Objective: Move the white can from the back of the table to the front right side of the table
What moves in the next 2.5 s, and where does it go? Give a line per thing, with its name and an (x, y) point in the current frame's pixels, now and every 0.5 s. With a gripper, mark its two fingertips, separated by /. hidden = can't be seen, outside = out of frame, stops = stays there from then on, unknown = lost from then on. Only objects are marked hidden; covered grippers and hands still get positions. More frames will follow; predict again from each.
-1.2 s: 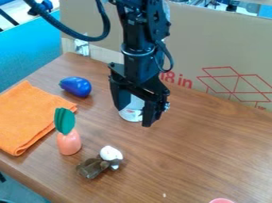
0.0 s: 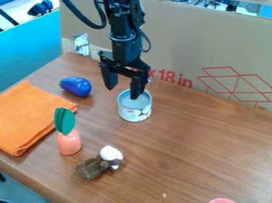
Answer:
white can: (135, 106) (135, 106) (135, 106) (139, 109) (178, 127) (216, 151)
black robot gripper: (111, 89)/(134, 99) (111, 93)/(134, 102) (111, 98)/(134, 106) (115, 105)/(138, 112) (154, 122)/(179, 132) (189, 145)/(218, 158)

